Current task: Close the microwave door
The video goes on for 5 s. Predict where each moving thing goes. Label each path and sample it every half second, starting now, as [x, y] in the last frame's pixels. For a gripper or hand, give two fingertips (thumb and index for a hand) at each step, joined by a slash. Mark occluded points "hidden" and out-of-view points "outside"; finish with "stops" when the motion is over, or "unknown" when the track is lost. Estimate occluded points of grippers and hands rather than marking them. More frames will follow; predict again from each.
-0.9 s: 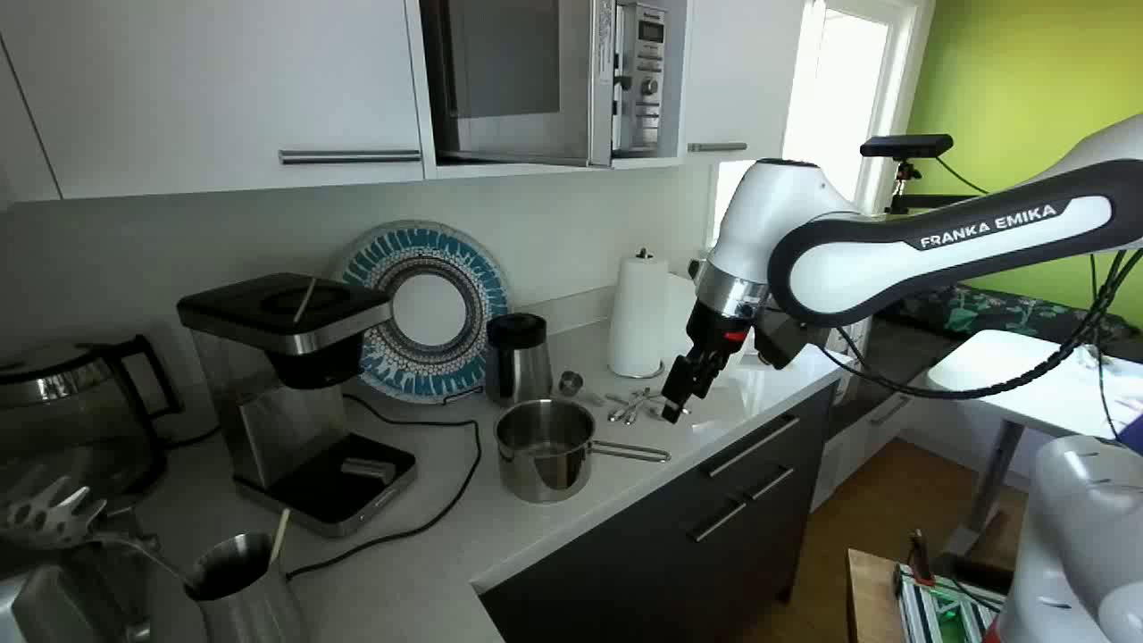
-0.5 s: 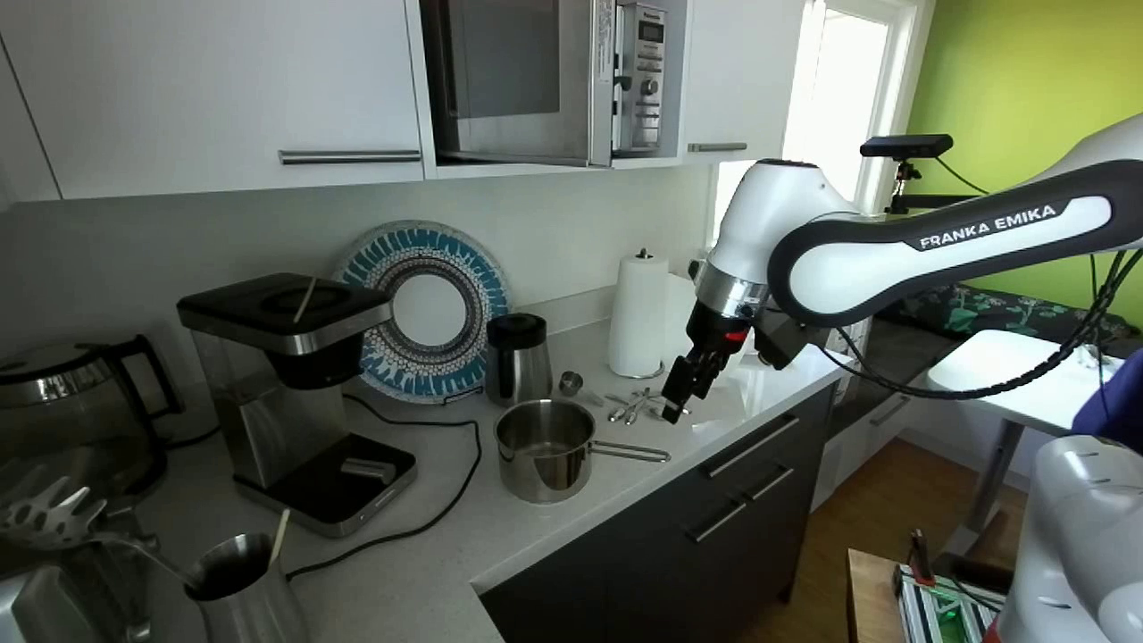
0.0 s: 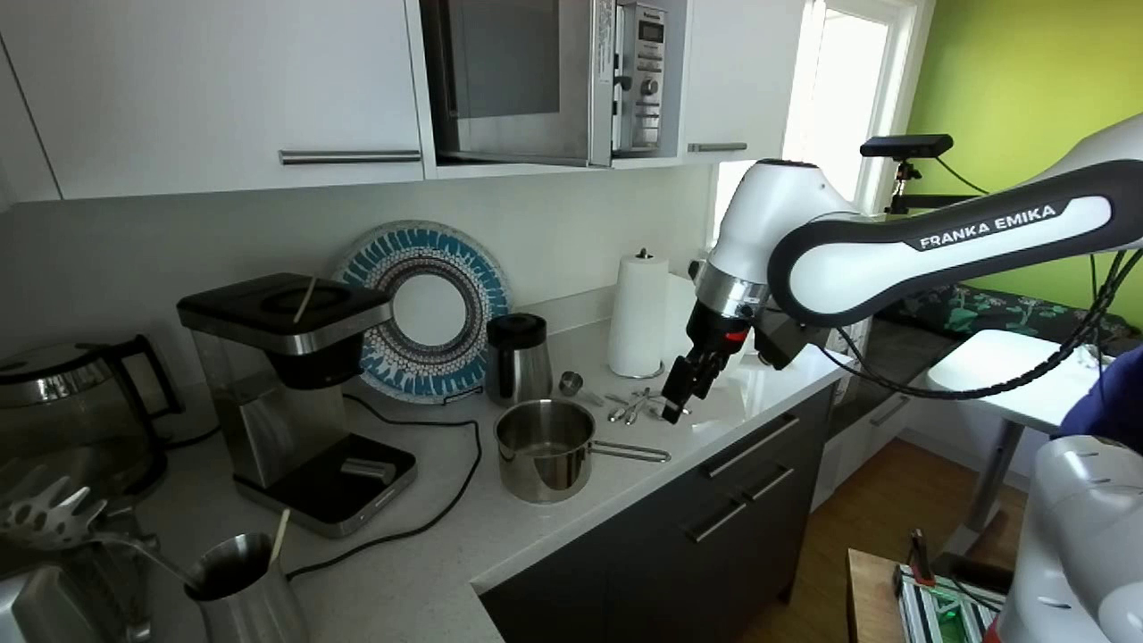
human hand: outside [1055, 418]/[1038, 430] outside outside outside [1111, 402]/[1097, 418] outside outside outside outside outside
gripper: [696, 395]/[670, 419] [696, 395]/[670, 419] [685, 416]/[661, 450] [686, 378]/[650, 424] [701, 309]/[659, 349] [661, 263]/[630, 294] [651, 243]/[625, 268] [649, 161]/[618, 176] [640, 115]/[605, 119] [604, 127]/[562, 137] [623, 112]/[572, 113]

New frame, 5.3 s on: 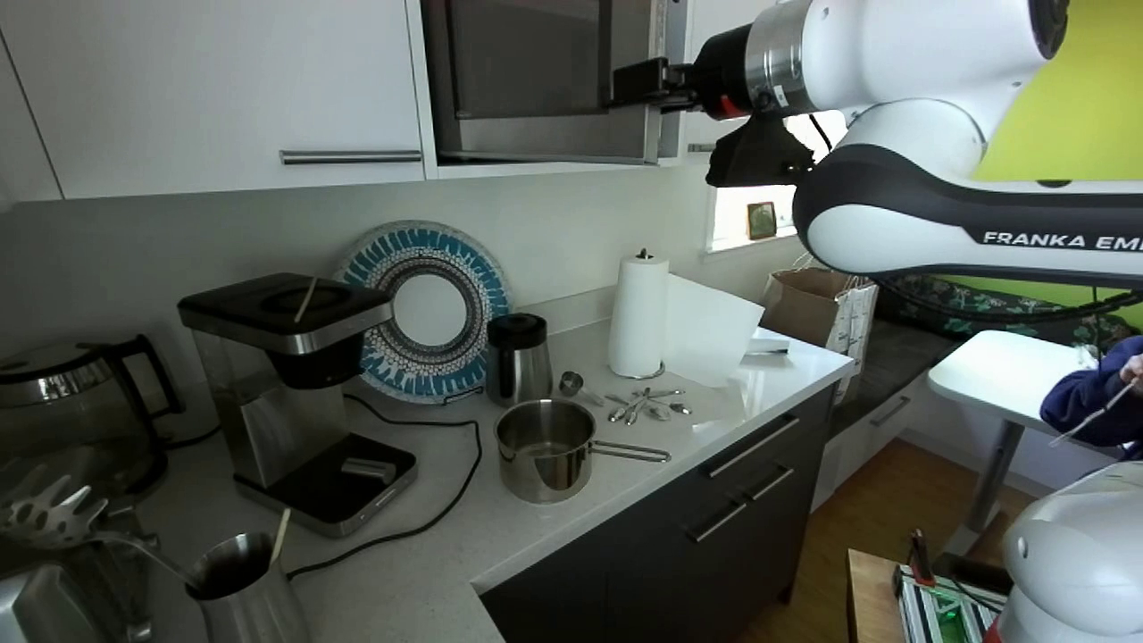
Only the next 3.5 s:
stainless steel microwave door: [539, 59] [561, 57] stops
human hand: [1134, 363]/[1125, 375] [1040, 324]/[1025, 337] [1054, 359]/[1035, 367] outside outside outside outside outside
gripper: [654, 105]/[601, 100] [734, 134]/[684, 121] [761, 159]/[716, 139] [770, 149]/[729, 138] [754, 135]/[717, 128] [684, 119]/[671, 119] [673, 118]/[672, 118] [674, 121]/[673, 121]

